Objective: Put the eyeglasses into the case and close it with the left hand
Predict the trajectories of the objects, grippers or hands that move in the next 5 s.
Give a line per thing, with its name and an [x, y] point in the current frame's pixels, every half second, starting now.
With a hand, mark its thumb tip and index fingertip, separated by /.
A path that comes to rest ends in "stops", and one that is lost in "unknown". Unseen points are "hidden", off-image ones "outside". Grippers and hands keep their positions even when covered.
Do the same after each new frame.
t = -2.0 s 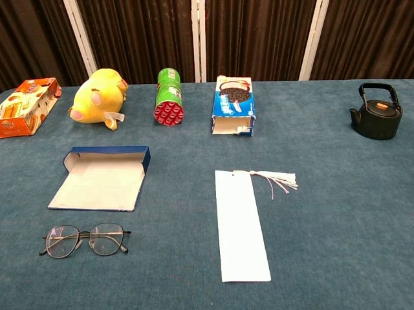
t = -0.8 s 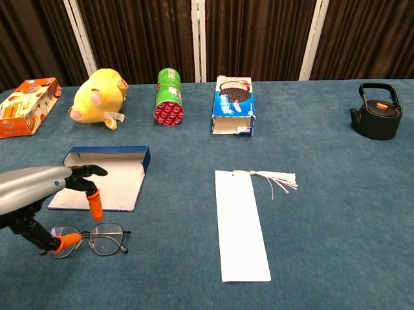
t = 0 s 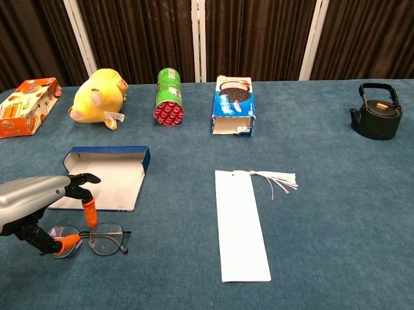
thin-framed eyeglasses: [85, 240] [83, 242] [81, 242] [95, 182] [105, 169] [113, 172] [113, 172] [113, 172] [114, 171] [112, 166] [114, 164]
left robot hand with orange fingertips: [79, 238]/[92, 227] [81, 240]/[87, 234] [80, 236]/[82, 233] [91, 178]/[93, 177] [102, 165]/[104, 162] [106, 170]/[120, 126] [105, 174]/[124, 112] [116, 185]/[137, 126] [122, 185]/[140, 126] [113, 173]/[132, 117] [116, 167]/[132, 112]

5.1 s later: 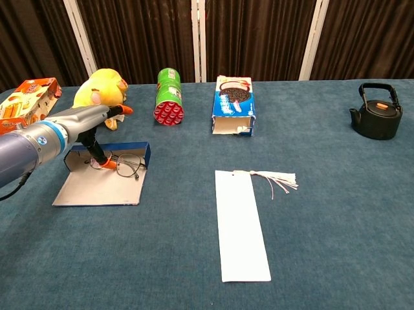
thin-framed eyeglasses: [115, 163] [118, 160] [117, 154] [117, 154] [117, 154] [117, 154] [117, 154] [118, 153] [120, 149] [119, 153] [102, 173]
blue glasses case with white lining: [103, 174] [107, 171] [109, 168] [109, 168] [109, 168] [109, 168] [109, 168] [110, 165] [114, 153] [113, 156] [97, 174]
left robot hand with orange fingertips: [117, 166]/[133, 111] [121, 156]/[135, 104] [122, 148]/[138, 99] [91, 178]/[115, 130] [87, 191]/[107, 158] [96, 200]/[115, 169] [102, 200]/[118, 170] [101, 194]/[117, 169] [94, 172]/[110, 162] [95, 170]/[107, 165] [77, 173]/[85, 169]

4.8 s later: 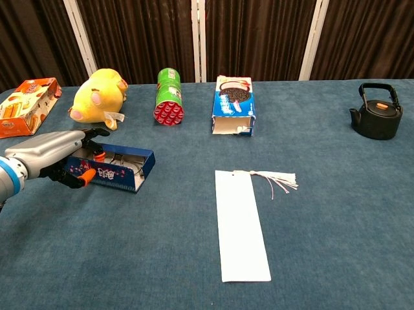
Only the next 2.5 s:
thin-framed eyeglasses: [115, 164] [82, 185] [83, 194] hidden hidden hidden
blue glasses case with white lining: [109, 167] [78, 184] [82, 190] [86, 191] stops
left robot hand with orange fingertips: [94, 171]/[100, 166] [52, 177]/[61, 174] [67, 179]/[74, 174] [79, 168]/[98, 134] [72, 190]/[109, 133] [73, 206]/[108, 162]

